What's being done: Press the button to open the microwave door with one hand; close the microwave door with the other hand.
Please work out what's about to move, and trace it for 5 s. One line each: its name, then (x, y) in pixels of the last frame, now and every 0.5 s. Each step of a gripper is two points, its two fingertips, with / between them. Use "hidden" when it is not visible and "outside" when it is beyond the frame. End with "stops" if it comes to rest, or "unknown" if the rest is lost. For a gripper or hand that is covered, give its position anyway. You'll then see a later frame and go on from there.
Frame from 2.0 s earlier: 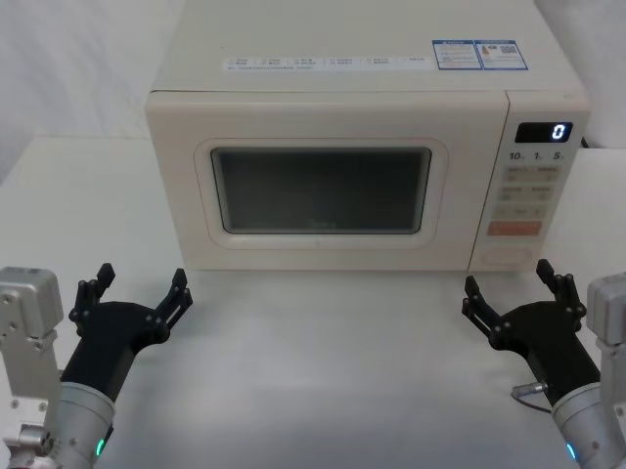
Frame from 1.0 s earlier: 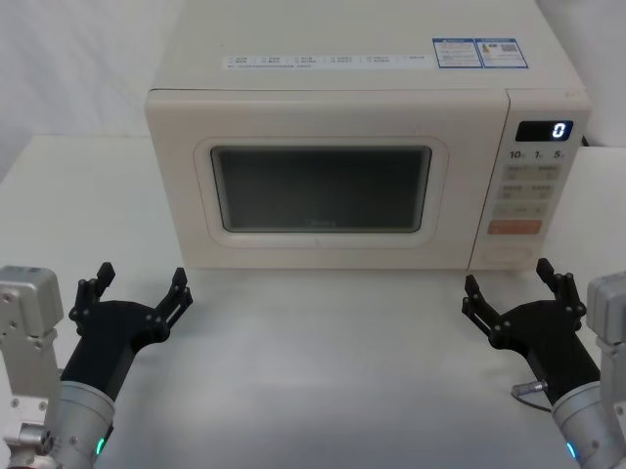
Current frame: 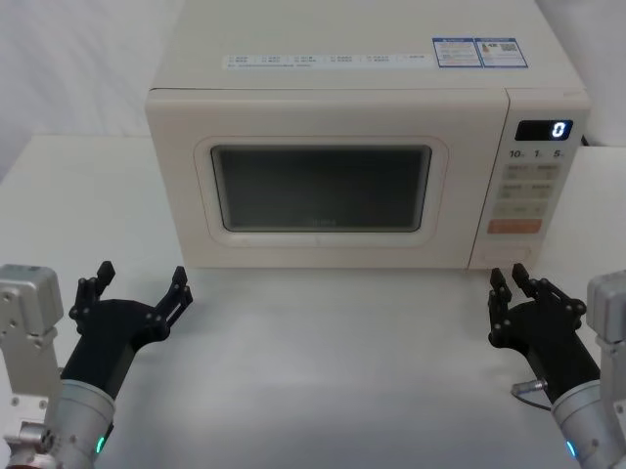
right black gripper: (496, 270)/(517, 265) (503, 270)/(513, 267) (505, 270)/(513, 268) (505, 274)/(513, 272) (501, 276)/(509, 274) (505, 275)/(513, 273) (495, 275)/(503, 273) (486, 268)/(493, 267) (485, 261)/(492, 259) (497, 258)/(504, 257) (505, 256)/(512, 255)

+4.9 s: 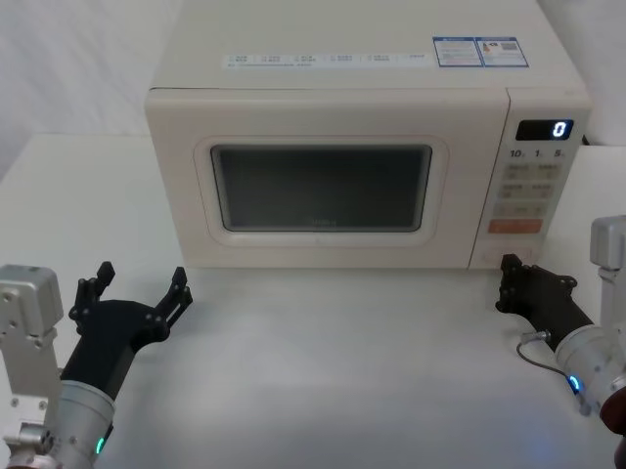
cream microwave door with window: (323, 188) (323, 188) (323, 188) (323, 188) (323, 188) (319, 205) (277, 254) (198, 279) (187, 279) stops
right black gripper: (506, 256)/(513, 255) (502, 254)/(509, 253) (502, 252)/(509, 251) (503, 250)/(510, 249) (501, 248)/(509, 247) (498, 246)/(506, 245) (497, 245)/(505, 244) (495, 248)/(503, 246) (498, 259)/(506, 258) (514, 256)/(521, 254) (583, 237)/(591, 236)

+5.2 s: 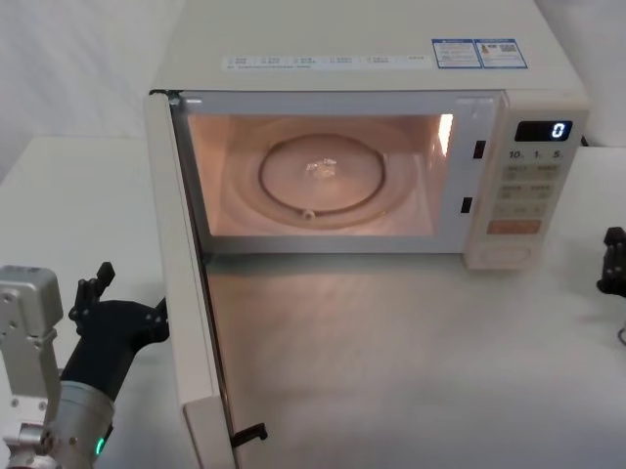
left black gripper: (108, 265)/(180, 270) (108, 264)/(180, 269) (108, 262)/(180, 267) (108, 262)/(180, 268) (108, 263)/(180, 268) (108, 265)/(180, 270) (112, 265)/(175, 271) (116, 265)/(170, 271) (123, 265)/(162, 271) (137, 269)/(147, 270) (138, 268)/(146, 268)
right black gripper: (610, 230)/(618, 229) (616, 215)/(624, 214) (611, 210)/(624, 206) (597, 211)/(624, 205) (587, 215)/(624, 206) stops

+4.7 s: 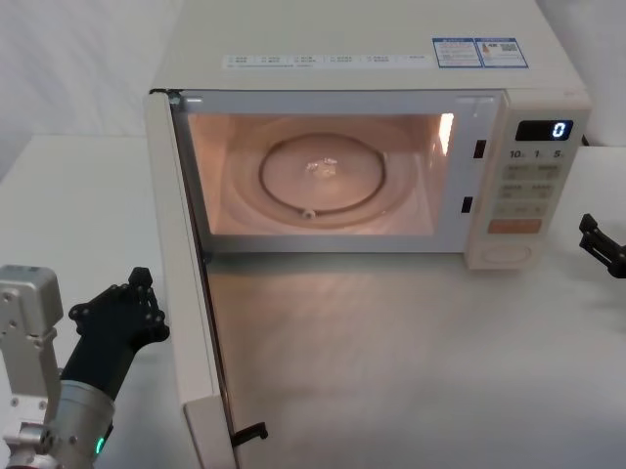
cream microwave door with window: (187, 279) (187, 279) (187, 279) (189, 280) (221, 277) (272, 263) (292, 241) (313, 220) (322, 207) (323, 202) (324, 192)
left black gripper: (138, 270)/(146, 270) (138, 267)/(146, 268) (113, 260)/(122, 262) (119, 248)/(129, 252) (184, 231)/(195, 237) (266, 212)/(277, 219) (336, 186)/(346, 193) (405, 160)/(415, 167) (448, 150)/(457, 157) (473, 151)/(481, 158) (471, 139)/(479, 146)

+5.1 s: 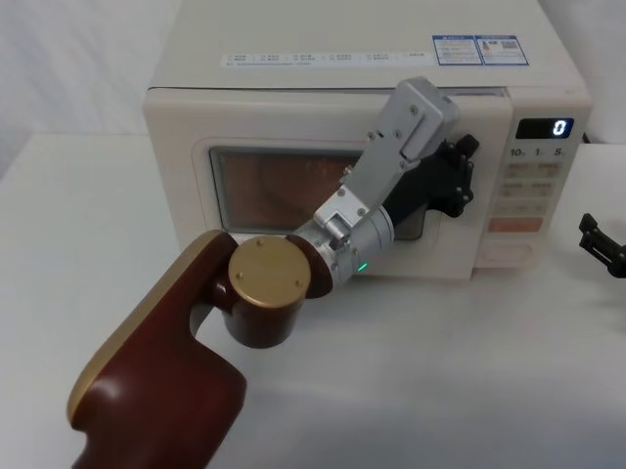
left black gripper: (469, 136)/(477, 143) (466, 123)/(473, 130) (435, 149)/(443, 154) (403, 174)/(412, 179) (351, 196)/(360, 199) (214, 195)/(223, 198) (119, 212)/(128, 214) (90, 237)/(99, 238) (92, 249)/(100, 250) (95, 253)/(103, 253) (91, 253)/(108, 253)

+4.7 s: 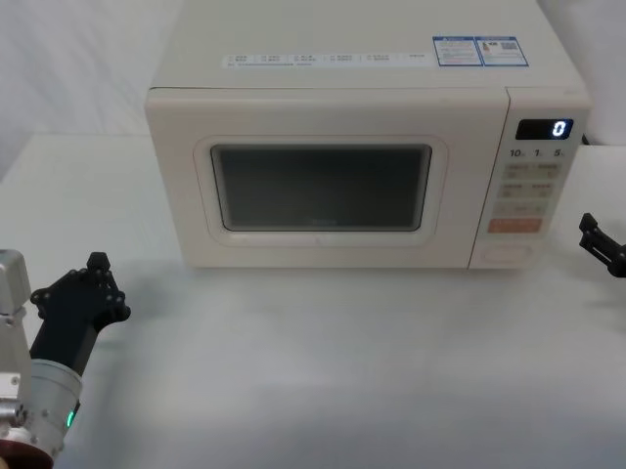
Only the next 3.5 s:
left black gripper: (95, 254)/(104, 254) (89, 252)/(111, 253) (81, 251)/(120, 252) (68, 250)/(133, 252) stops

